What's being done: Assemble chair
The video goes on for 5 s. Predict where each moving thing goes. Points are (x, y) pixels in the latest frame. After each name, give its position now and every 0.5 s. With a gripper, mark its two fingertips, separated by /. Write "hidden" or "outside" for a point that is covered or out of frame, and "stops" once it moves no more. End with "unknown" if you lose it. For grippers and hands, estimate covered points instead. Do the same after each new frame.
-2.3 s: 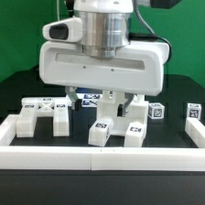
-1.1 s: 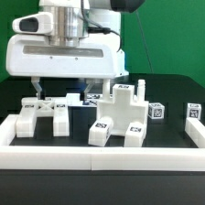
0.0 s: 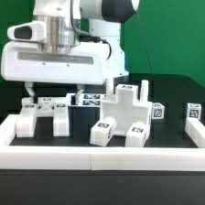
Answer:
white chair back: (44, 115) (44, 115) (44, 115) (44, 115) (44, 115) (44, 115) (44, 115) (44, 115) (45, 115) (45, 115) (48, 106)
white chair seat with legs: (124, 116) (126, 117) (129, 119) stops
gripper: (37, 103)/(69, 104) (44, 108)/(76, 109) (53, 110)/(86, 111) (50, 110)/(82, 108) (48, 110)/(80, 107) (47, 114)/(78, 112) (46, 120)/(76, 118) (46, 123)/(76, 121) (50, 124)/(76, 122) (55, 123)/(68, 122) (56, 118)/(70, 117)

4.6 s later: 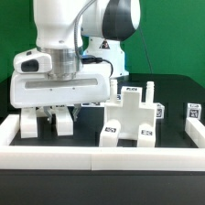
white chair back: (45, 115) (49, 104) (54, 87) (75, 71) (83, 71) (103, 68) (117, 67) (124, 69) (130, 71) (135, 71) (136, 71)
gripper: (55, 123)/(68, 122) (57, 115)/(71, 114) (61, 95)/(75, 94) (82, 78)/(97, 77) (92, 80)/(107, 79) (112, 73)/(128, 73) (120, 74)/(136, 74) (133, 77)/(149, 78) (136, 77)/(152, 78) (142, 79)/(158, 80) (146, 79)/(162, 79)

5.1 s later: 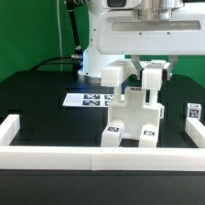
white chair back: (136, 71) (135, 74) (134, 77) (131, 84) (130, 85) (130, 90) (129, 91) (129, 92) (129, 92) (126, 91) (124, 91)
white chair seat with legs: (133, 118) (131, 118) (130, 118) (127, 117) (126, 118) (126, 113) (126, 110) (127, 109) (127, 109) (122, 109) (120, 110)
white tagged cube nut: (156, 111) (156, 111) (156, 111) (156, 111) (156, 111) (156, 111) (153, 109) stops
gripper: (145, 79)/(162, 79) (145, 81)/(161, 82) (144, 84)/(160, 84) (139, 92)/(155, 93) (139, 93)/(155, 94) (137, 93)/(156, 94) (129, 93)/(165, 95) (129, 93)/(165, 95) (127, 81)/(163, 81) (121, 78)/(156, 78) (117, 77)/(151, 77)

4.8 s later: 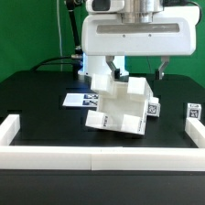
white chair back: (125, 91) (122, 92) (120, 93) (119, 94) (120, 97) (122, 99) stops
white chair seat with legs: (120, 108) (119, 112) (118, 115) (118, 119) (120, 122) (122, 123) stops
white tagged cube nut: (153, 109) (153, 111) (153, 112) stops
gripper: (119, 79)/(153, 79) (112, 75)/(147, 76) (96, 83)/(131, 84) (97, 90)/(133, 91) (97, 93)/(134, 94) (99, 94)/(137, 96) (103, 90)/(141, 91) (115, 69)/(153, 69) (145, 67)/(180, 67) (152, 69)/(186, 69) (174, 79)/outside

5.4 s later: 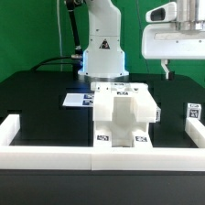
white tagged cube nut: (194, 111) (194, 111) (194, 111) (194, 111) (194, 111) (194, 111) (192, 111) (185, 103) (180, 83) (174, 74) (164, 75)
gripper: (174, 80)/outside (179, 94)/outside (182, 96)/outside (183, 103)/outside (181, 107)/outside (180, 111)/outside (187, 112)/(200, 112) (178, 106)/(191, 106) (172, 78)/(185, 78) (171, 74)/(184, 74) (156, 77)/(170, 76)

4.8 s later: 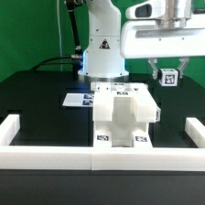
white chair seat with legs: (122, 124) (122, 124) (122, 124) (122, 124) (122, 124) (122, 124) (125, 123) (125, 124) stops
white tagged cube nut: (168, 77) (158, 73) (158, 74) (144, 70) (144, 73) (143, 77) (145, 78) (145, 80) stops
gripper: (163, 78)/(176, 78) (150, 74)/(165, 74) (149, 75)/(163, 75) (135, 71)/(150, 71) (134, 74)/(149, 73) (133, 78)/(149, 78) (135, 80)/(150, 79) (136, 82)/(151, 81) stops

